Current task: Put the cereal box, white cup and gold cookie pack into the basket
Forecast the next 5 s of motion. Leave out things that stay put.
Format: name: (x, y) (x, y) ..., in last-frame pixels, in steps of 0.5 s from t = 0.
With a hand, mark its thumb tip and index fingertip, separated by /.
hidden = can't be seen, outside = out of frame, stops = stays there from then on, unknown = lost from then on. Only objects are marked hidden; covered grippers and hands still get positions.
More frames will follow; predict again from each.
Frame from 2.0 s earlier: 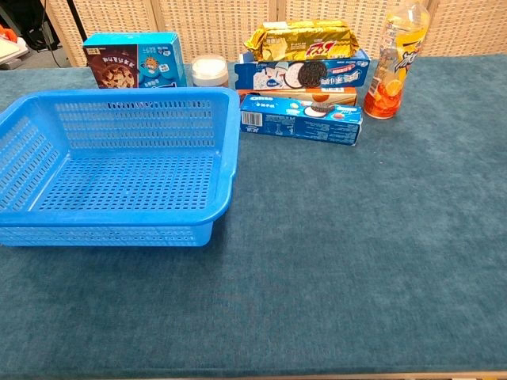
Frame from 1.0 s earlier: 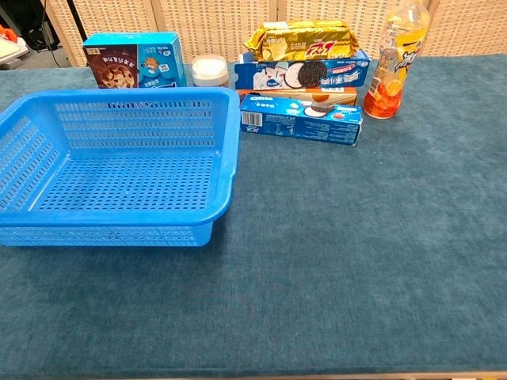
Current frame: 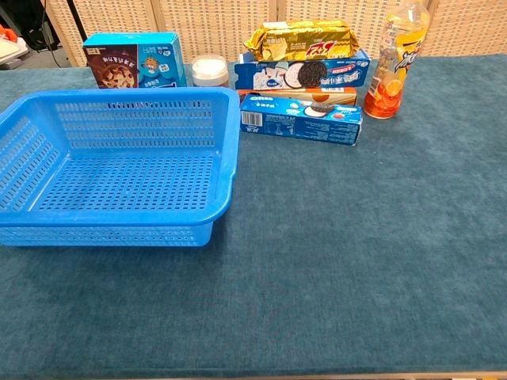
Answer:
blue and brown cereal box: (136, 70) (136, 70) (136, 70) (136, 70) (136, 70) (136, 70) (136, 70) (136, 70) (135, 66) (138, 40) (159, 18)
five-fingered robot hand: outside outside outside outside (35, 66)/(59, 0) (82, 36)/(110, 0) (120, 45)/(145, 11) (134, 61)/(155, 27) (140, 71)/(155, 34) (144, 45)/(152, 6) outside

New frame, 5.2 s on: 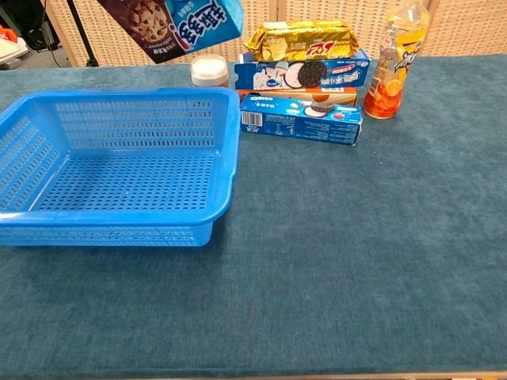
blue and brown cereal box: (168, 9) (130, 0) (105, 58) (101, 108) (115, 152) (121, 159) stops
five-fingered robot hand: outside outside (90, 71)/(127, 24) (92, 106)/(138, 60) (90, 108)/(154, 65) (97, 52)/(155, 13) (116, 34)/(159, 0) (140, 41)/(170, 6) (164, 64)/(187, 24) (181, 80)/(202, 41) (193, 90)/(214, 51)

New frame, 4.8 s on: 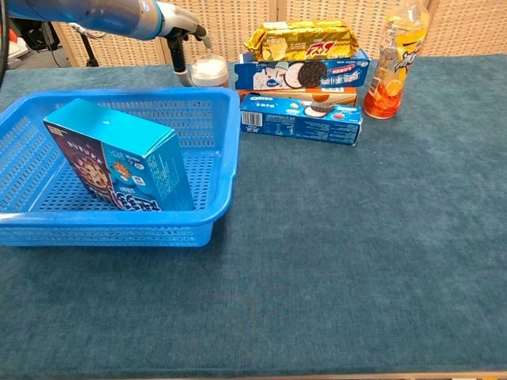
clear cup with white lid: (211, 78) (211, 78) (199, 81) (196, 75) (197, 59) (203, 32) (218, 21) (177, 31) (152, 57) (134, 75) (127, 81)
five-fingered robot hand: (190, 86)/(210, 47) (198, 96)/(219, 58) (190, 93)/(210, 63) (187, 88)/(206, 57) (187, 69)/(205, 36) (189, 38)/(209, 6) (192, 23)/(223, 0) (144, 29)/(191, 6) (122, 56)/(176, 36) (105, 74)/(162, 58) (100, 79)/(154, 63)

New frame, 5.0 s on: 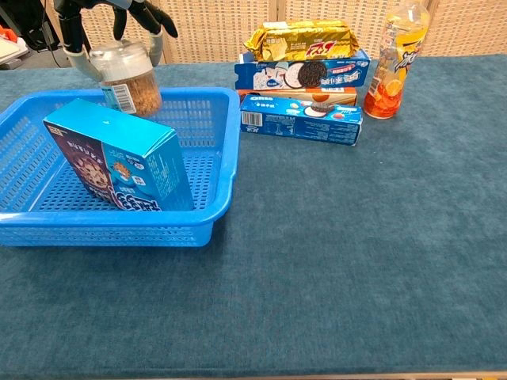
clear cup with white lid: (127, 81) (161, 143) stops
gold cookie pack: (302, 41) (302, 41) (302, 41) (302, 41) (302, 41) (302, 41) (302, 41) (302, 44) (296, 46) (277, 15) (266, 2)
five-fingered robot hand: (100, 79)/(154, 63) (96, 78)/(173, 45) (128, 59)/(185, 18) (182, 32)/(220, 0) (234, 47)/(255, 0) (262, 47)/(274, 0) (285, 54)/(290, 3) (294, 57)/(298, 17) (288, 55)/(294, 25) (270, 23)/(276, 4) outside

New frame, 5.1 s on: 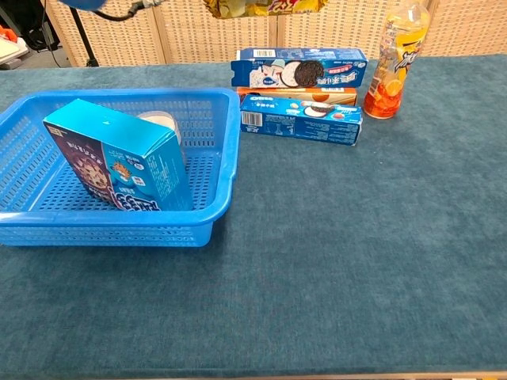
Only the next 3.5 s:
clear cup with white lid: (161, 143) (161, 143) (161, 143) (161, 143) (163, 146) (167, 152) (171, 159) (171, 159)
gold cookie pack: (265, 0) (181, 0) (125, 7) (96, 32) (104, 79) (123, 113) hidden hidden
five-fingered robot hand: outside outside outside (79, 34)/(111, 11) (68, 70)/(110, 32) (61, 80)/(113, 28) (67, 63)/(103, 0) (29, 106)/(49, 14)

